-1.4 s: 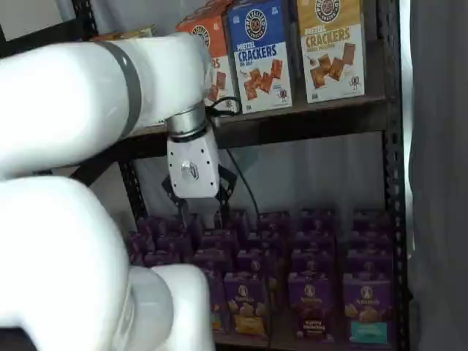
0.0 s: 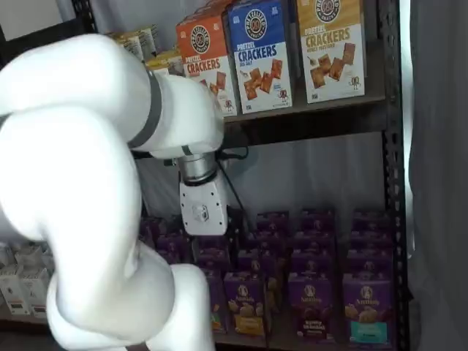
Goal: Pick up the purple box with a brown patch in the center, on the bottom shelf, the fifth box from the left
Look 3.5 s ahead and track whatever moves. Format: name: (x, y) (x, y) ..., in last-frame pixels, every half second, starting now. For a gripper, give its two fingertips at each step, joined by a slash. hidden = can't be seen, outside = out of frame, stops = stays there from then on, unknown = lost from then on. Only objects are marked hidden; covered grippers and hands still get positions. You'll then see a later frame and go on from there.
gripper: (199, 255)/(232, 255) (209, 265)/(241, 265) (218, 274)/(250, 273) (232, 280)/(262, 279) (244, 287)/(273, 287) (255, 285)/(284, 285) (267, 277)/(295, 277) (274, 272)/(302, 272)

